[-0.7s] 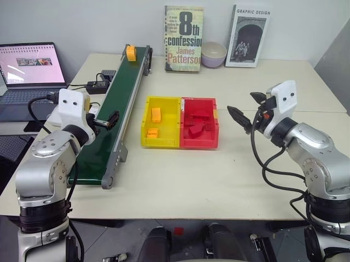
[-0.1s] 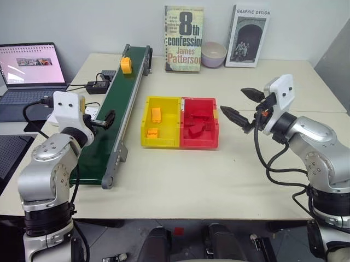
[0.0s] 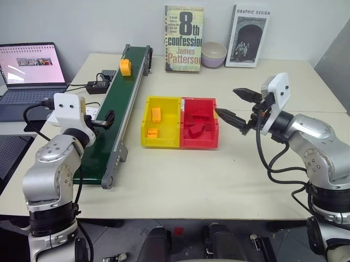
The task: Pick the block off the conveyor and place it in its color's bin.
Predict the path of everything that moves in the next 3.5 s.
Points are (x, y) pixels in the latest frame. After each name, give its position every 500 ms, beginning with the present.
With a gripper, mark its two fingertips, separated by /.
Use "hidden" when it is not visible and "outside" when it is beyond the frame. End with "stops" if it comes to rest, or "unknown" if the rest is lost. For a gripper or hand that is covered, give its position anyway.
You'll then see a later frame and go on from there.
yellow-orange toy block: (125, 68) (120, 80) (115, 93) (114, 103) (131, 98) (149, 96) (164, 110) (168, 122)
left gripper: (113, 110)/(83, 107) (117, 109)/(89, 106) (122, 107)/(95, 106) (129, 106)/(105, 104) (145, 100)/(127, 96) (162, 98)/(148, 92) (166, 105)/(151, 95) (143, 108)/(125, 90)
right gripper: (215, 109)/(233, 90) (208, 112)/(224, 90) (201, 115)/(215, 90) (199, 118)/(213, 92) (203, 122)/(218, 96) (205, 125)/(222, 100) (206, 127)/(224, 102) (209, 126)/(221, 100)

